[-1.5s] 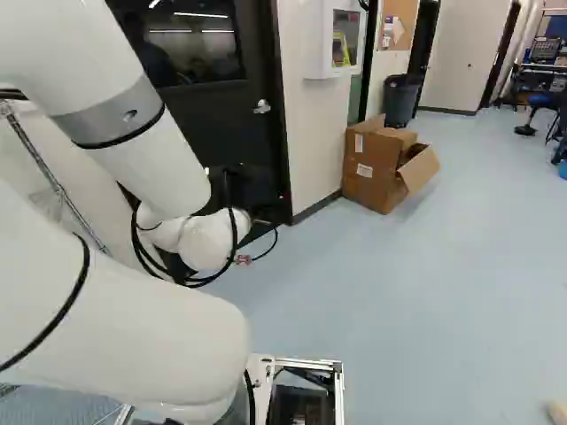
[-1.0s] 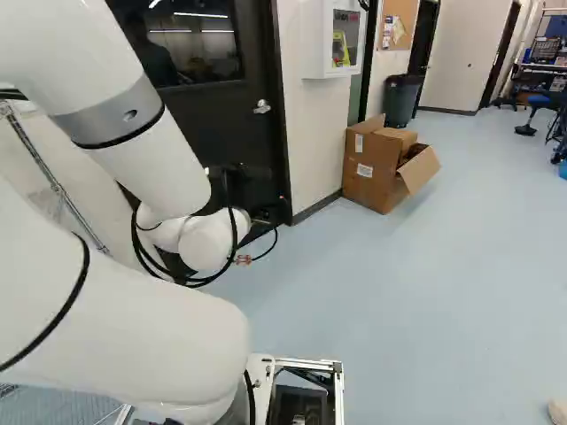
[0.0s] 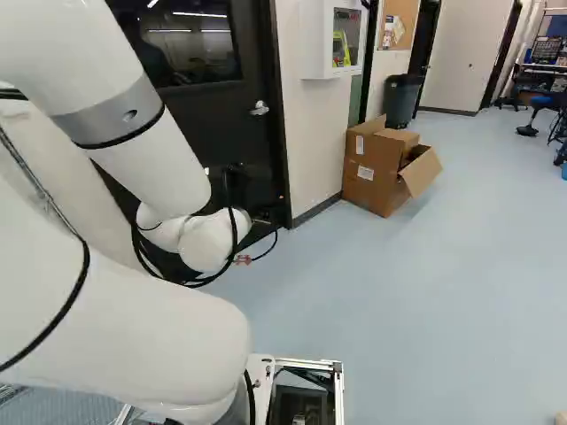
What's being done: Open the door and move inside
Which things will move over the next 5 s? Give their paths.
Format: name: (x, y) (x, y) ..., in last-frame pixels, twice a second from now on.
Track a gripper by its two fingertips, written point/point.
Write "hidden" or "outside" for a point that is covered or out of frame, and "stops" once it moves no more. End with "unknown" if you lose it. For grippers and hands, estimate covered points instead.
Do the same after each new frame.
dark door with window and silver handle: (190, 119) (188, 123) (186, 127) (183, 132) (174, 140) (157, 147) stops
black robot gripper: (243, 181)/(272, 186) (243, 181)/(272, 186) (243, 181)/(272, 186) (243, 181)/(272, 186) (243, 181)/(272, 186) (243, 181)/(272, 186) (243, 180)/(272, 185) (244, 174)/(273, 179) (247, 161)/(275, 166) (249, 146)/(275, 152) (250, 132)/(275, 140)

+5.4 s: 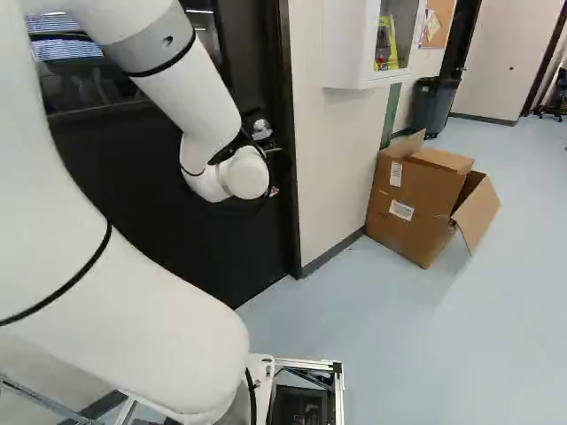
black robot gripper: (251, 123)/(274, 133) (251, 118)/(270, 134) (252, 119)/(267, 137) (254, 120)/(264, 141) (257, 121)/(260, 143) (259, 122)/(259, 144) (260, 124)/(258, 146) (264, 129)/(259, 149) (263, 135)/(257, 155) (262, 141)/(256, 161) (260, 147)/(255, 167)

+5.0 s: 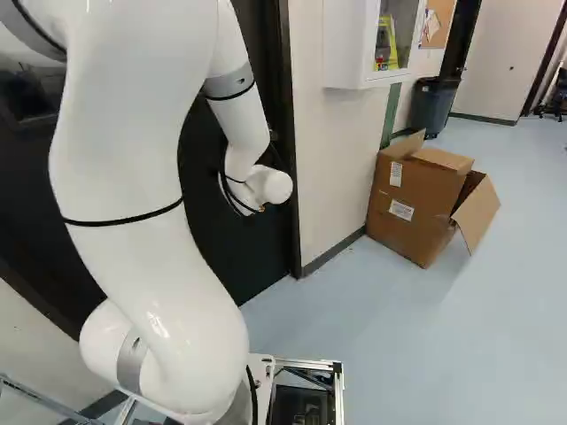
black robot gripper: (260, 147)/(255, 167) (260, 146)/(255, 166) (260, 142)/(253, 163) (260, 136)/(250, 155) (261, 129)/(250, 147) (262, 123)/(249, 139) (263, 121)/(250, 137) (265, 127)/(251, 143) (268, 134)/(255, 150) (271, 141)/(259, 157) (273, 147)/(261, 163)

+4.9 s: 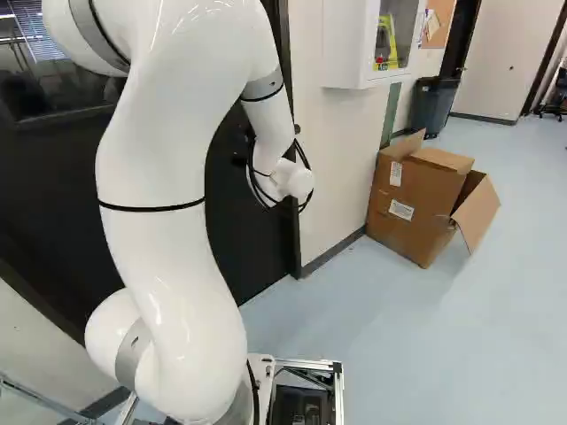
black robot gripper: (274, 147)/(261, 163) (272, 145)/(259, 161) (269, 137)/(256, 153) (267, 127)/(253, 143) (263, 121)/(250, 137) (260, 120)/(249, 134) (258, 123)/(251, 132) (256, 127)/(253, 132) (255, 135)/(252, 139) (254, 143)/(252, 148) (258, 148)/(256, 152)

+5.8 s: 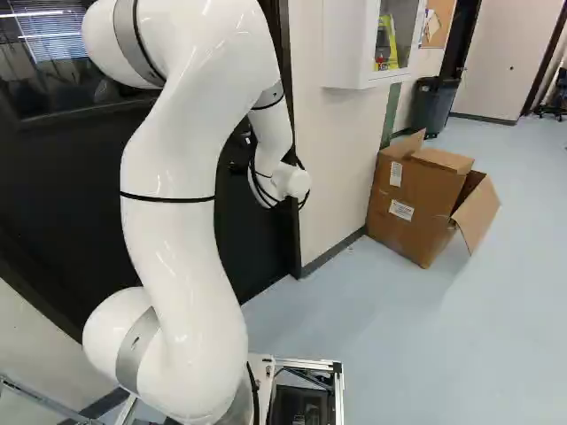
dark door with window and silver handle: (155, 150) (153, 149) (151, 148) (147, 146) (142, 144) (137, 142) stops
black robot gripper: (265, 155)/(262, 159) (265, 154)/(262, 158) (260, 151)/(258, 156) (255, 149)/(252, 153) (250, 147)/(247, 152) (245, 146)/(242, 150) (242, 143)/(239, 149) (245, 139)/(237, 150) (248, 137)/(237, 153) (249, 138)/(242, 157) (246, 141)/(248, 160)

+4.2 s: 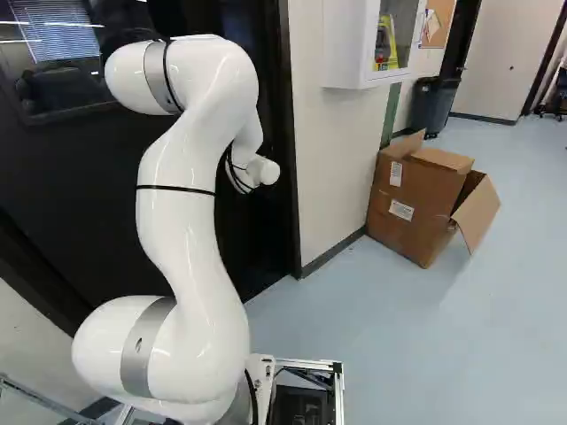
black robot gripper: (249, 137)/(238, 154) (249, 139)/(244, 158) (245, 142)/(251, 161) (241, 146)/(253, 162) (237, 151)/(256, 164) (234, 159)/(258, 166) (232, 164)/(258, 168) stops

